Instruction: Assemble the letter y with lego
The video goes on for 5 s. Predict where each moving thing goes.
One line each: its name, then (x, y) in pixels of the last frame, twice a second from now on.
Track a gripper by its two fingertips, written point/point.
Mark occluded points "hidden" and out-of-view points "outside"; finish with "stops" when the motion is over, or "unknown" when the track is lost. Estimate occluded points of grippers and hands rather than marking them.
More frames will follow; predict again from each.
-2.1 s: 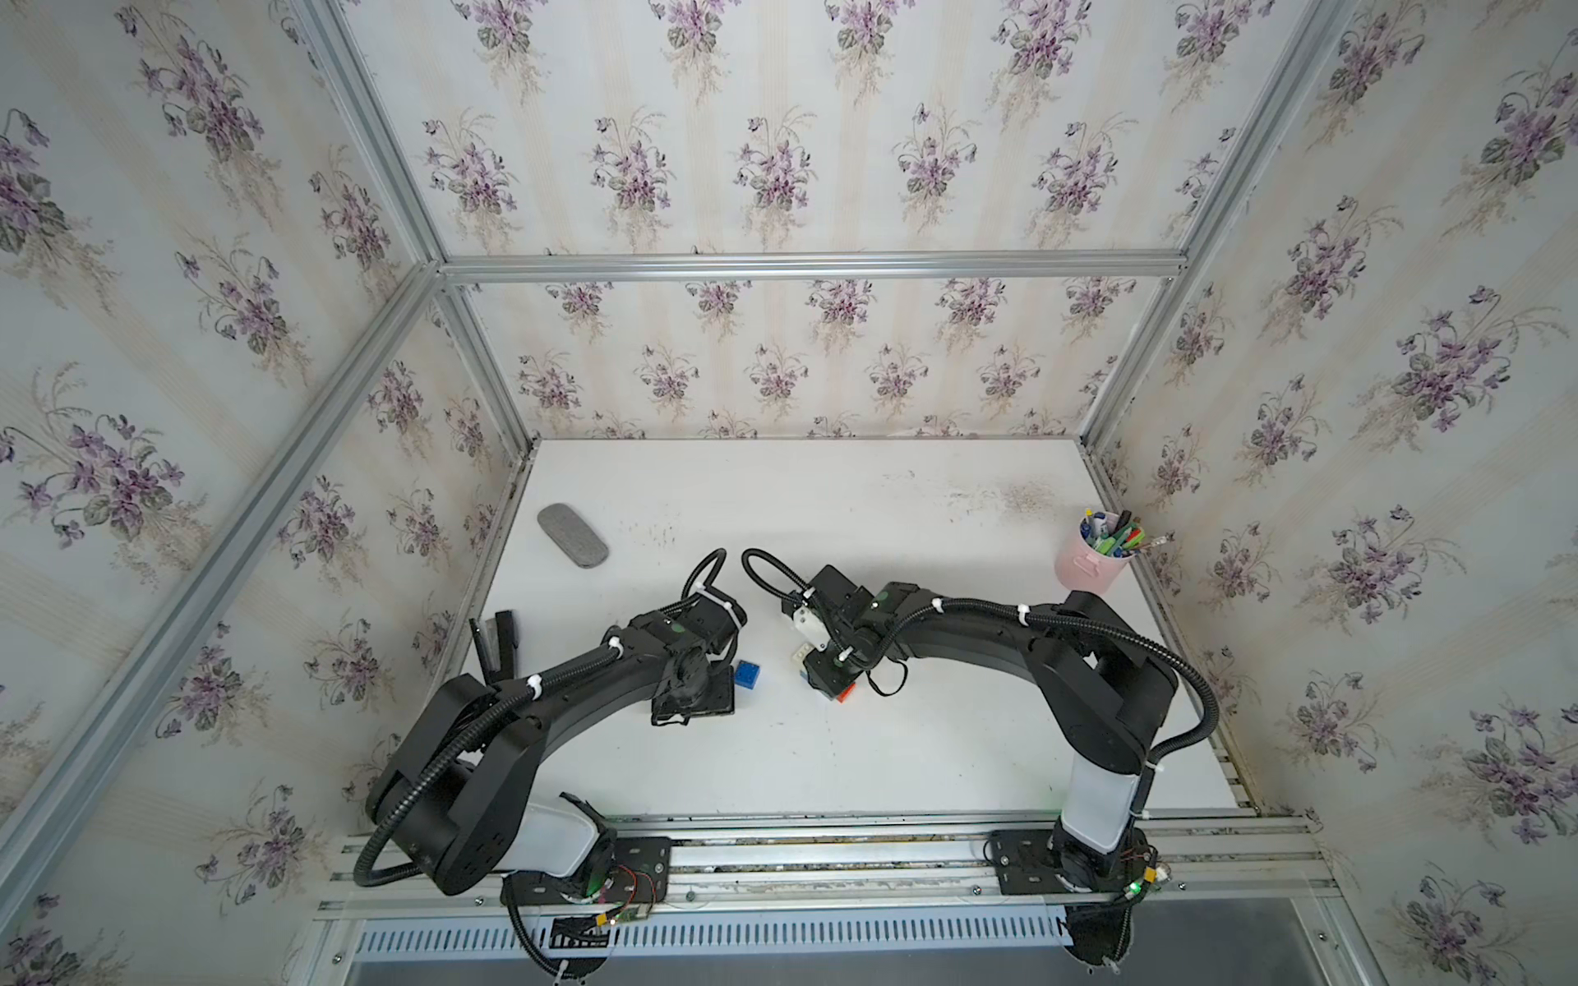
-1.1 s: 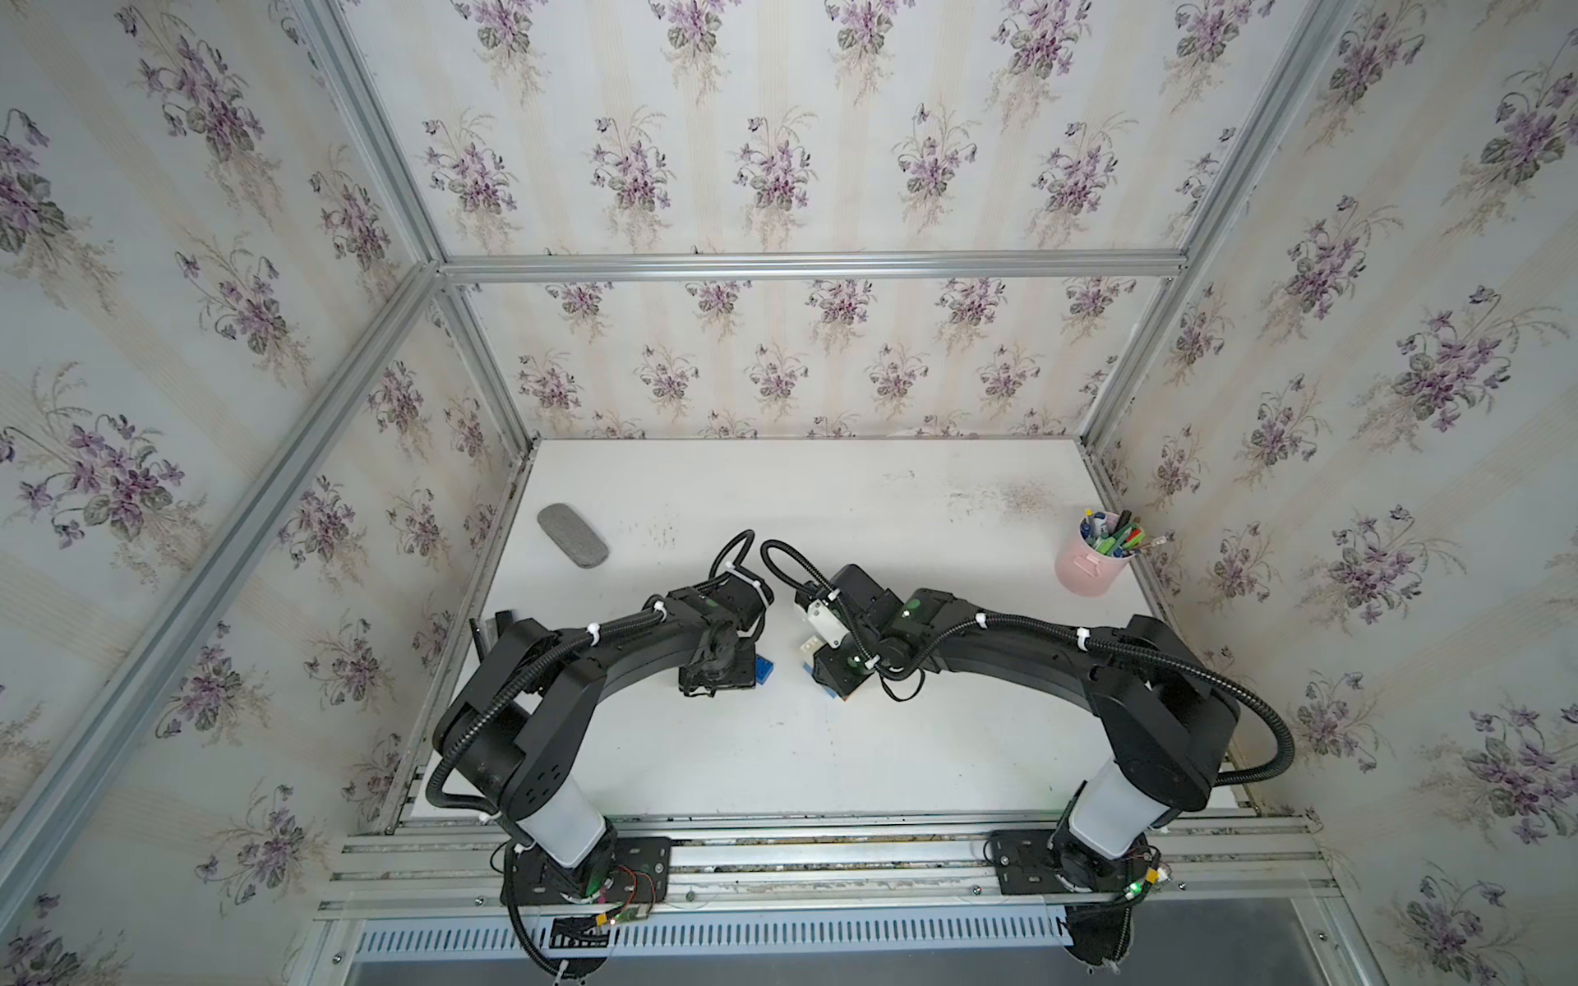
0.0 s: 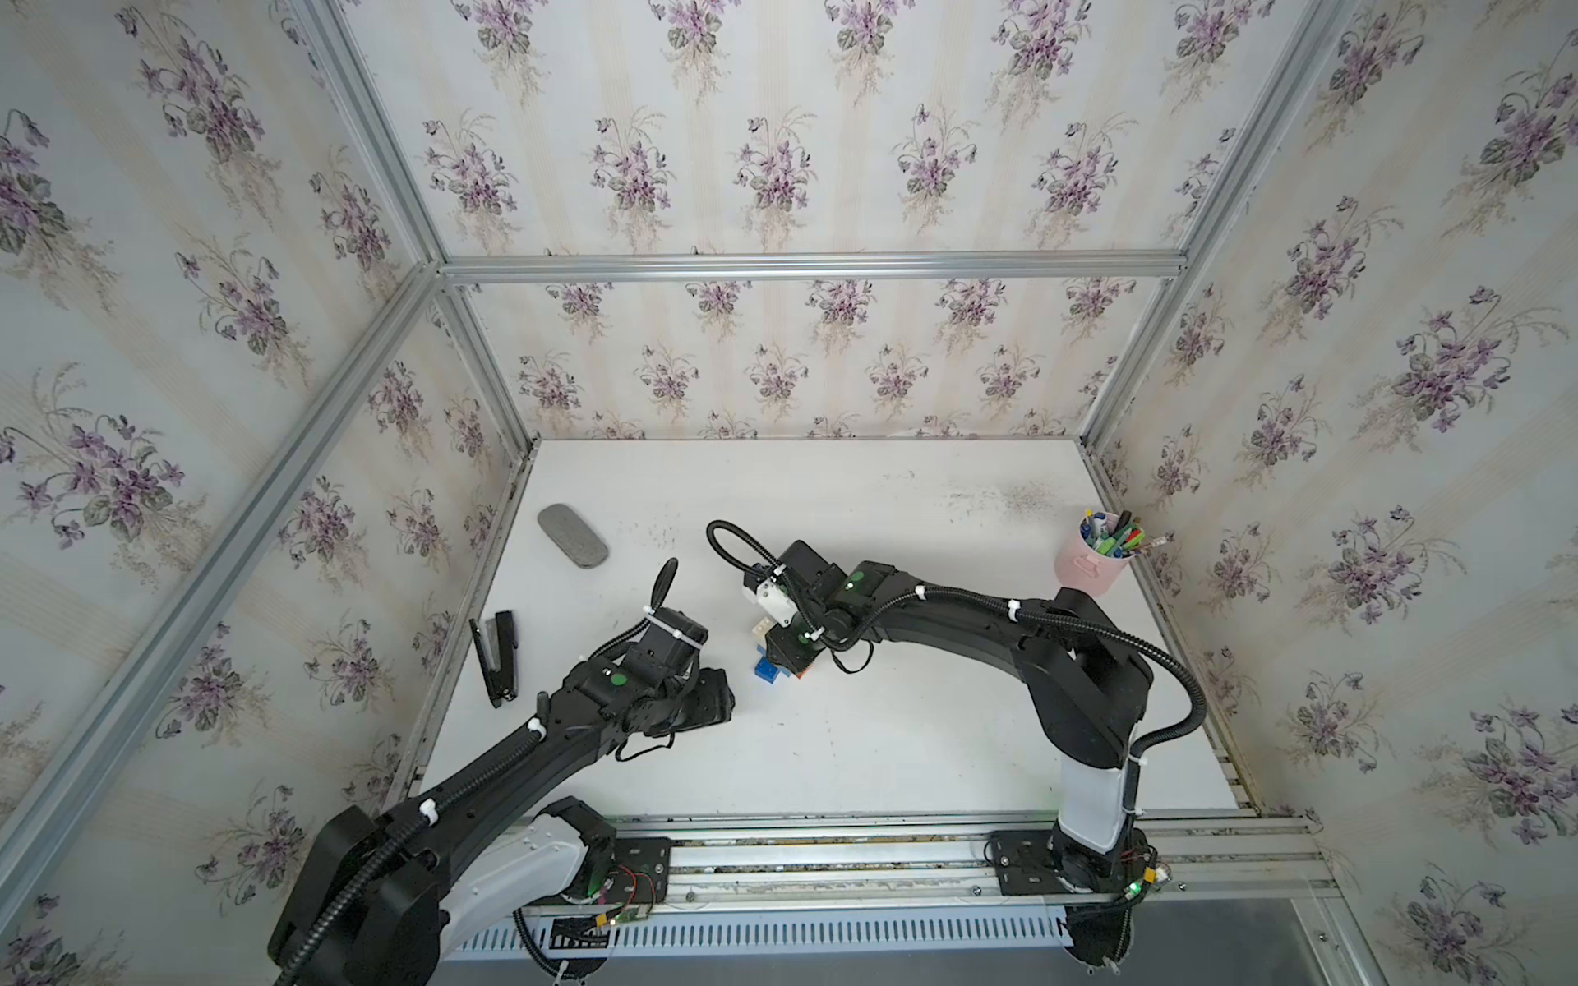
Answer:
white, light blue and red lego piece: (782, 651) (777, 656) (772, 656) (767, 656) (767, 656) (764, 655) (762, 653) (777, 654) (823, 663) stops
robot's right gripper: (772, 656)/(784, 644) (766, 661)/(778, 648) (764, 663)/(775, 650) (759, 665)/(770, 651) (765, 667)/(775, 652) (764, 672)/(774, 657) (760, 673)/(770, 659) (777, 666)/(788, 652) (815, 675)/(828, 662) (809, 662)/(827, 643) (830, 610)/(856, 595)

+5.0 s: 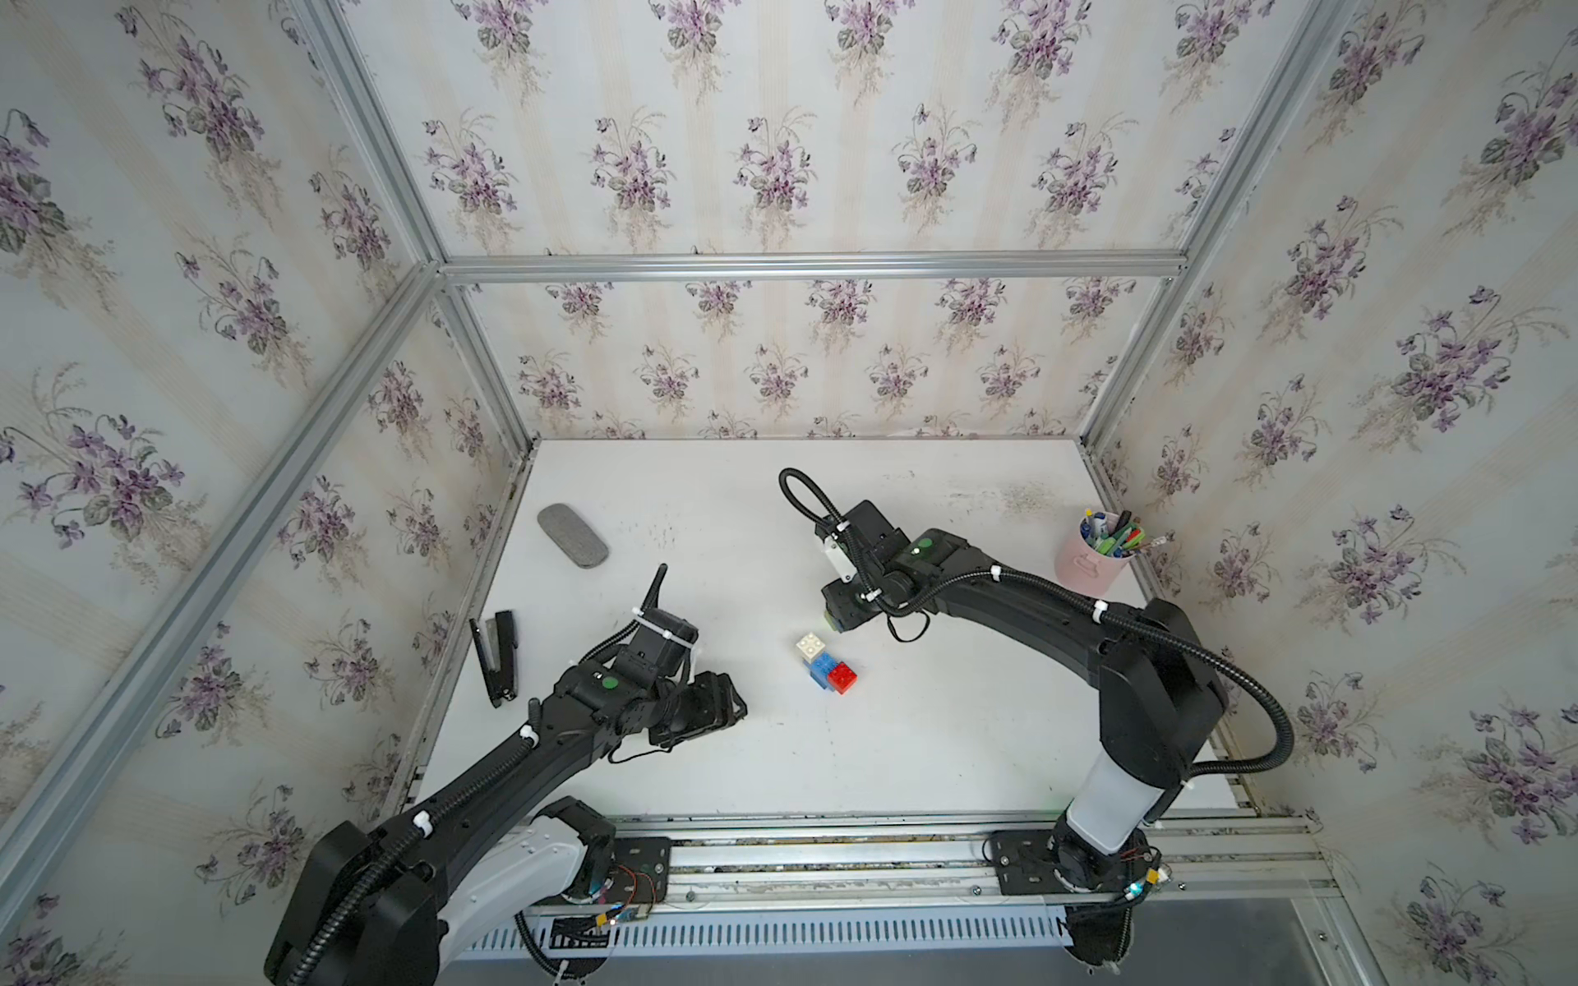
robot's left gripper: (707, 724)/(745, 710) (708, 725)/(746, 711) (707, 727)/(745, 713) (705, 725)/(743, 711) (680, 723)/(718, 703) (676, 725)/(714, 704) (675, 729)/(713, 707) (675, 729)/(713, 707) (681, 717)/(720, 698) stops
robot's right gripper: (830, 610)/(856, 595) (828, 619)/(854, 606) (828, 621)/(848, 612) (822, 598)/(838, 591) (769, 641)/(782, 628) (756, 664)/(768, 650) (754, 670)/(765, 656) (750, 666)/(767, 645) (797, 649)/(825, 625) (814, 677)/(841, 656) (816, 682)/(835, 667)

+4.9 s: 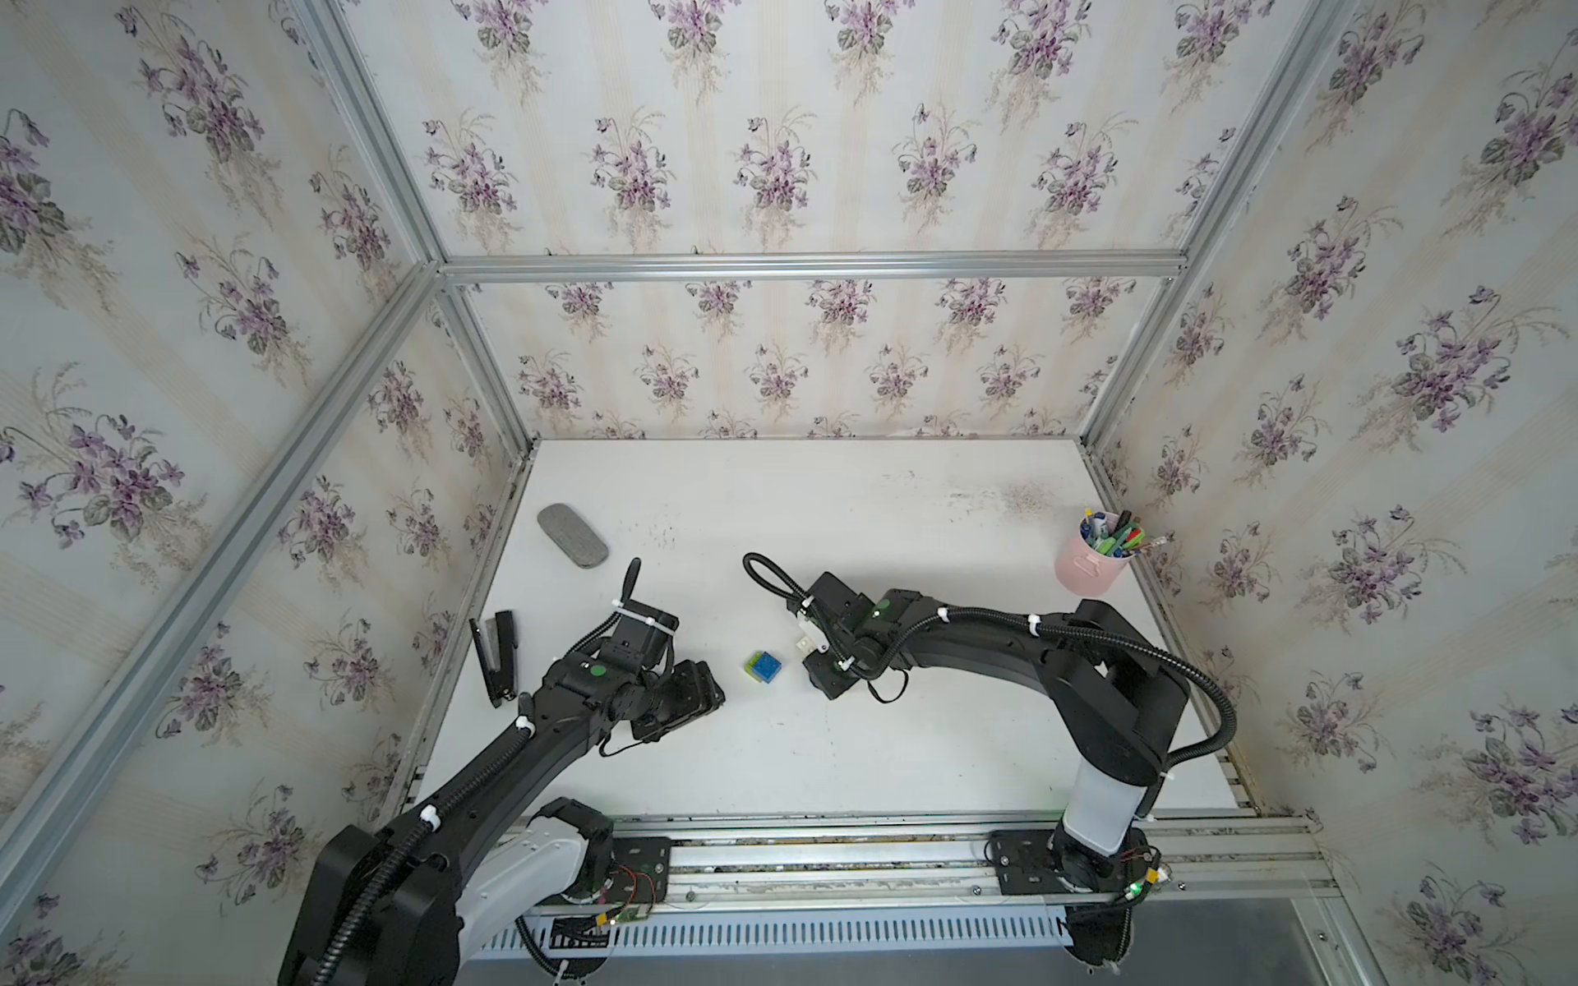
white, light blue and red lego piece: (824, 663) (821, 661) (809, 646) (804, 646) stops
robot's left gripper: (685, 717)/(723, 698) (687, 715)/(725, 696) (702, 689)/(739, 672) (718, 675)/(756, 658) stops
robot's right gripper: (815, 681)/(835, 665) (816, 678)/(830, 667) (802, 660)/(816, 648) (795, 659)/(809, 647) (791, 660)/(804, 648) (785, 664)/(798, 651) (794, 663)/(808, 651) stops

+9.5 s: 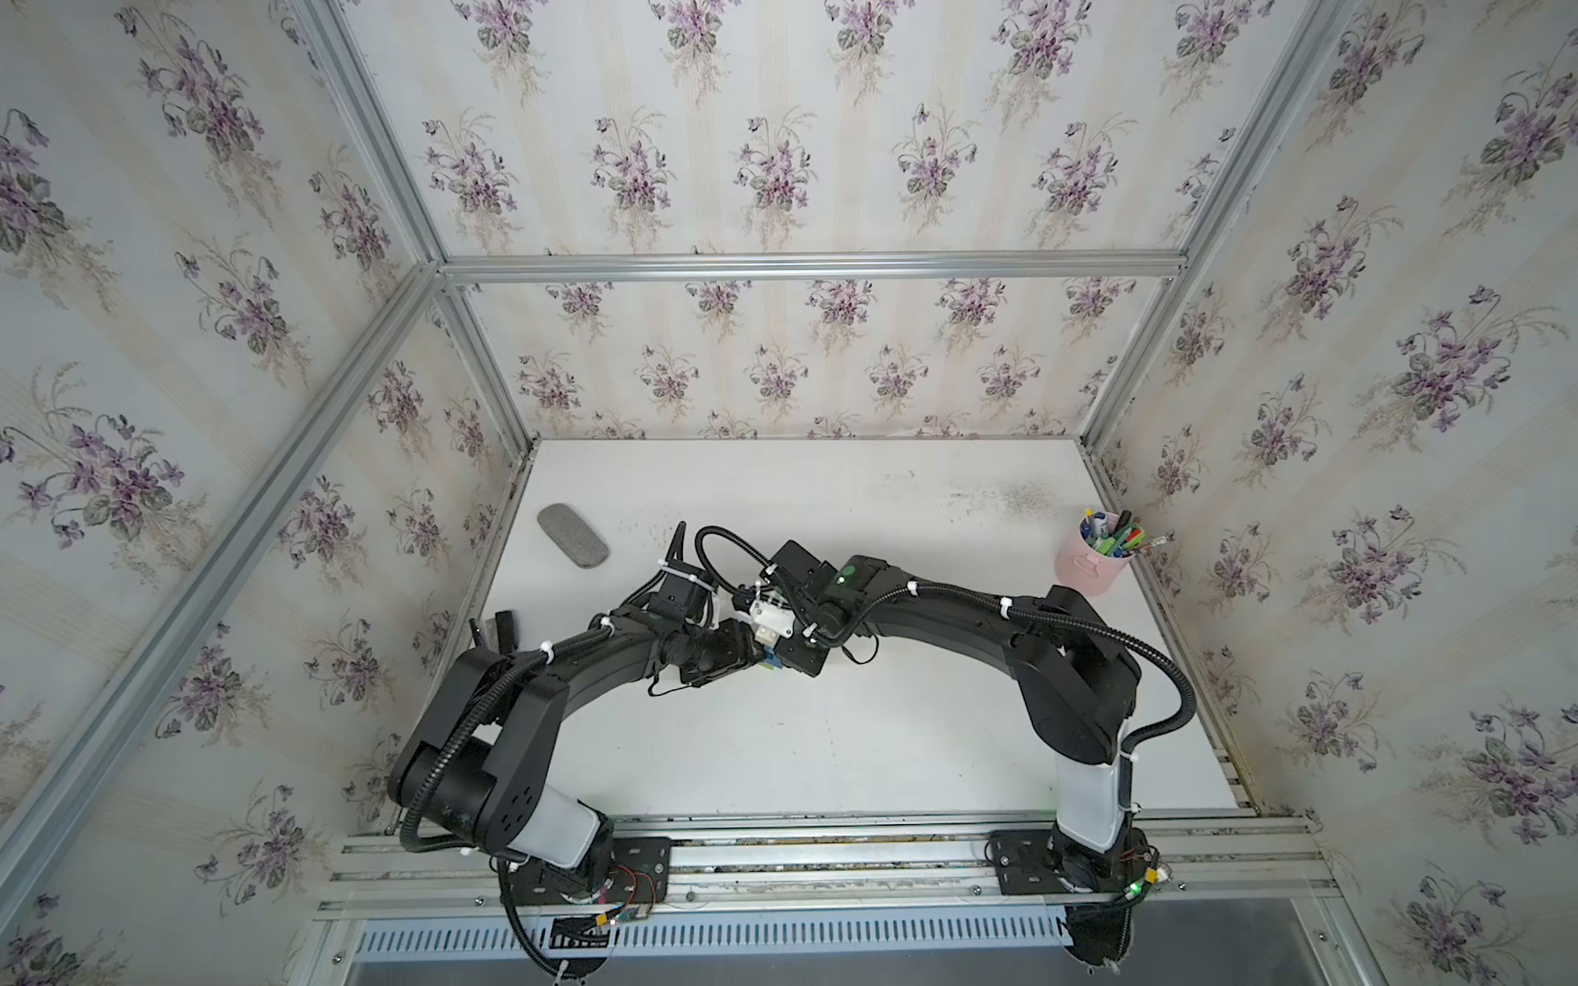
robot's left gripper: (731, 675)/(764, 663) (732, 676)/(764, 663) (731, 672)/(764, 660) (727, 674)/(761, 661) (723, 679)/(758, 667) (716, 685)/(752, 672) (706, 682)/(743, 669) (694, 677)/(733, 662) stops
robot's right gripper: (785, 664)/(793, 647) (785, 664)/(793, 647) (785, 663)/(793, 646) (783, 664)/(791, 647) (778, 663)/(786, 646) (774, 661)/(782, 645) (773, 651)/(781, 634) (792, 661)/(802, 648) (790, 678)/(798, 668) stops

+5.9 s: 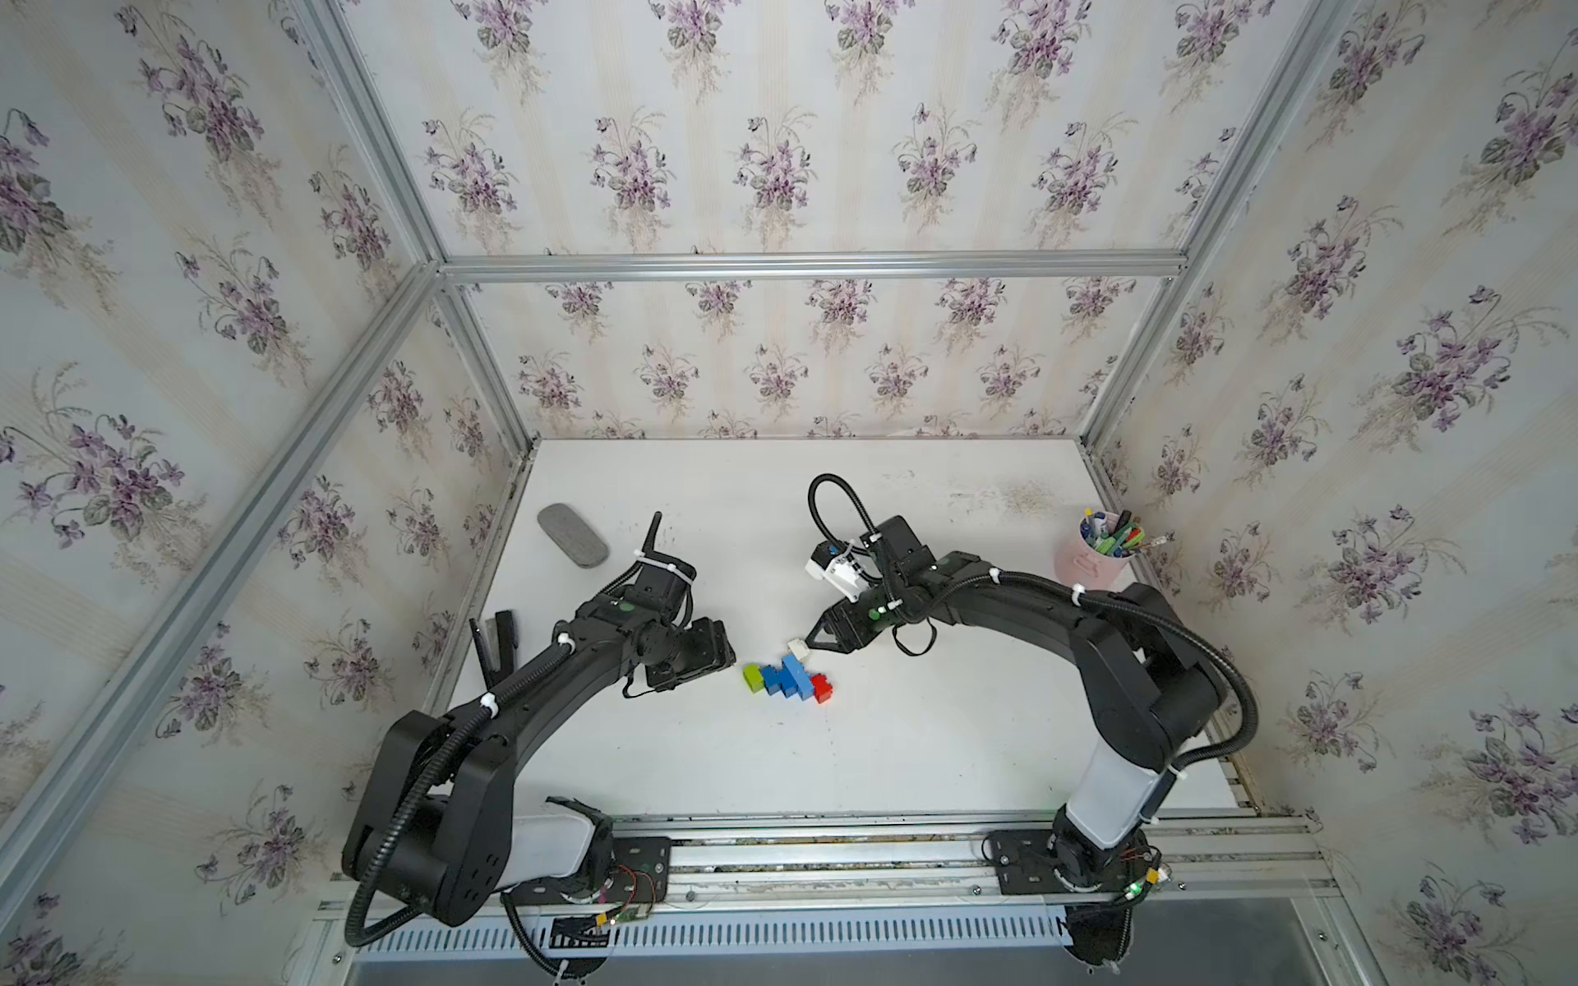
lime green lego brick: (752, 675) (753, 678) (768, 698) (794, 710) (787, 707) (769, 702) stops
robot's left gripper: (695, 673)/(734, 658) (707, 667)/(742, 656) (719, 690)/(755, 682) (727, 702)/(763, 694) (723, 683)/(760, 677) (717, 687)/(755, 680) (710, 670)/(753, 661) (673, 595)/(738, 588) (604, 559)/(670, 560) (595, 591)/(655, 588) (603, 576)/(663, 574)
robot's right gripper: (809, 643)/(825, 631) (843, 700)/(860, 686) (844, 694)/(862, 682) (839, 698)/(855, 688) (841, 698)/(857, 687) (840, 696)/(856, 686) (847, 670)/(872, 655) (873, 615)/(925, 596) (994, 572)/(1060, 582) (1000, 575)/(1064, 584) (1006, 558)/(1069, 569)

